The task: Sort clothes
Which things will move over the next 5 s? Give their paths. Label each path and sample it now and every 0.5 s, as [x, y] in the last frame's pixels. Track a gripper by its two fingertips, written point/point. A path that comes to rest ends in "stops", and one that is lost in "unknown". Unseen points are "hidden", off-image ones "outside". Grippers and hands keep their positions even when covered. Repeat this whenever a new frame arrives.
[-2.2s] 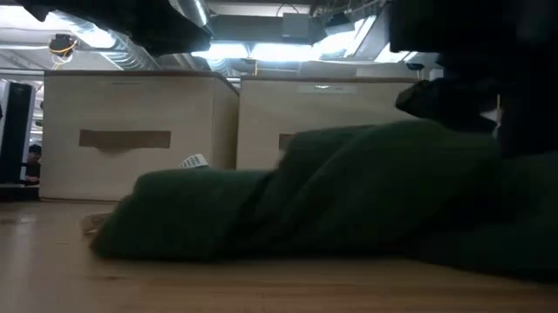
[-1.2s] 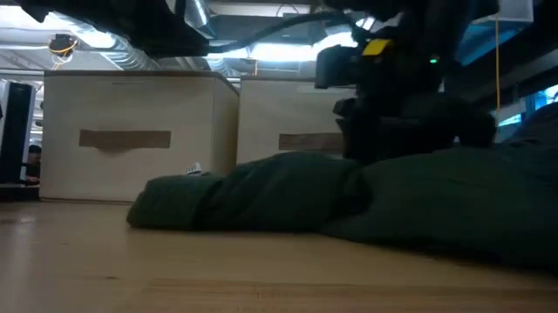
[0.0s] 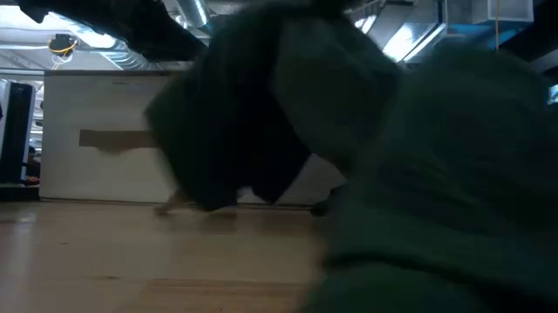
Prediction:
green garment: [379, 156] [317, 118] [277, 40] [274, 31] [246, 40] [235, 63] [232, 69] [231, 70] stops
robot's left gripper: [206, 57]/[205, 50] [181, 33]/[179, 24] [169, 31]/[164, 19] [169, 33]/[165, 21] [170, 31]/[165, 21] [171, 30]/[166, 20] [170, 31]/[165, 21] [169, 36]/[163, 27] stops
robot's right gripper: [298, 28]/[298, 28] outside outside outside outside [218, 39]/[219, 39] [197, 82]/[198, 83] [200, 61]/[210, 66] [247, 15]/[256, 23] [305, 85]/[307, 87] [274, 73]/[275, 81]

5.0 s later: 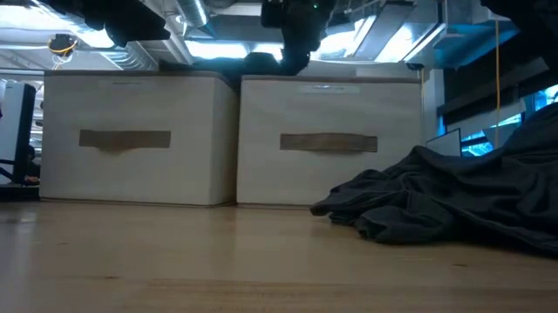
green garment: [227, 70] [228, 71] [200, 62] [170, 52] hidden hidden hidden hidden hidden hidden hidden
robot's right gripper: [277, 77]/[277, 84] [235, 58]/[239, 67] [219, 69]/[219, 69] [190, 4]/[191, 4] [199, 97]/[200, 97] [205, 74]/[213, 76] [230, 16]/[237, 23] [312, 18]/[309, 33] [434, 92]/[419, 91] [499, 107]/[498, 110] [521, 183]/[511, 179]

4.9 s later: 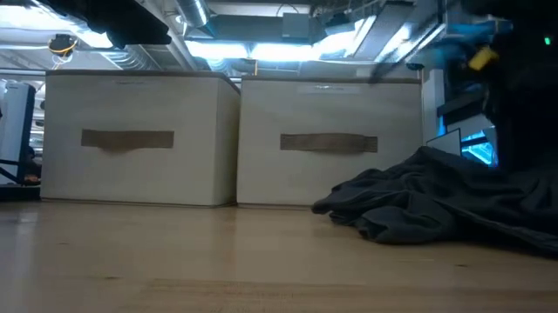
dark gray garment: [459, 200] [448, 206] [438, 204] [432, 204] [376, 170] [289, 87] [201, 13] [181, 35] [161, 57] [153, 74] [161, 66]
robot's left gripper: [170, 39]/[167, 31] [171, 40]/[168, 32] [171, 40]/[168, 32] [171, 40]/[168, 32] [171, 41]/[168, 33] [171, 41]/[168, 32] outside outside outside outside outside
robot's right gripper: [511, 171]/[502, 169] [512, 234]/[489, 221] [482, 233]/[475, 229] [472, 224]/[470, 223] [384, 128]/[383, 129] outside outside outside [183, 28]/[184, 28] [179, 81]/[182, 82] [200, 37]/[207, 47]

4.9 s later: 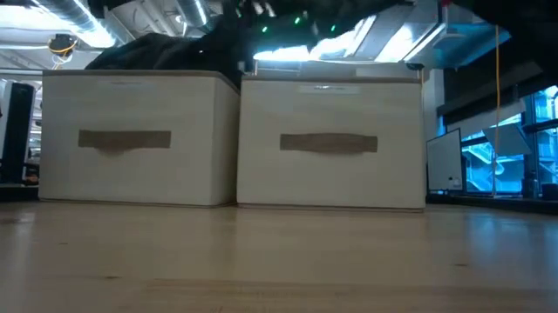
dark gray garment: [161, 66] [161, 66] [161, 69] [165, 87] hidden hidden hidden hidden hidden hidden hidden
robot's left gripper: outside [179, 17]/[188, 15] [205, 72]/[213, 71] [187, 134]/[194, 136] [178, 180]/[185, 184] [196, 91]/[203, 89] [193, 35]/[194, 25] [169, 19]/[164, 11] [135, 15]/[133, 12] [134, 15]/[133, 14] [140, 8]/[139, 6]
robot's right gripper: [193, 43]/[200, 52] outside outside outside/[349, 12] [336, 12]/[338, 22] [336, 12]/[338, 23] outside/[350, 0] outside outside outside outside

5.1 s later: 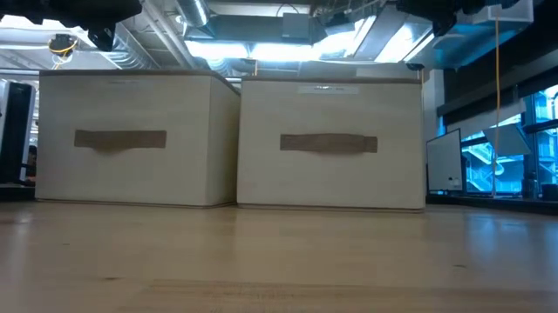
robot's left gripper: [140, 8]/[139, 6] [140, 9]/[139, 7] [140, 8]/[139, 7] [140, 10]/[138, 7] [136, 41]/[129, 32] [123, 28]/[115, 20] [122, 39]/[113, 31] stops
robot's right gripper: outside outside/[394, 0] outside outside [405, 21]/[399, 33] [416, 54]/[409, 65] [423, 64]/[415, 76] [430, 82]/[421, 93] stops

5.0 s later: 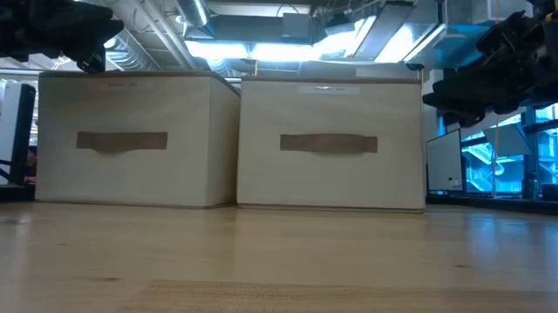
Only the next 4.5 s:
robot's left gripper: [123, 40]/[114, 32] [123, 34]/[115, 26] [123, 35]/[114, 30] [123, 33]/[115, 29] [122, 46]/[113, 44] [121, 54]/[112, 54] [121, 56]/[112, 55] [121, 57]/[112, 58] [121, 59]/[112, 61] [119, 66]/[110, 68]
robot's right gripper: [430, 85]/[421, 95] [430, 84]/[421, 96] [430, 86]/[422, 97] [432, 97]/[423, 107] [432, 97]/[423, 107] [433, 101]/[424, 111] [434, 107]/[425, 116] stops

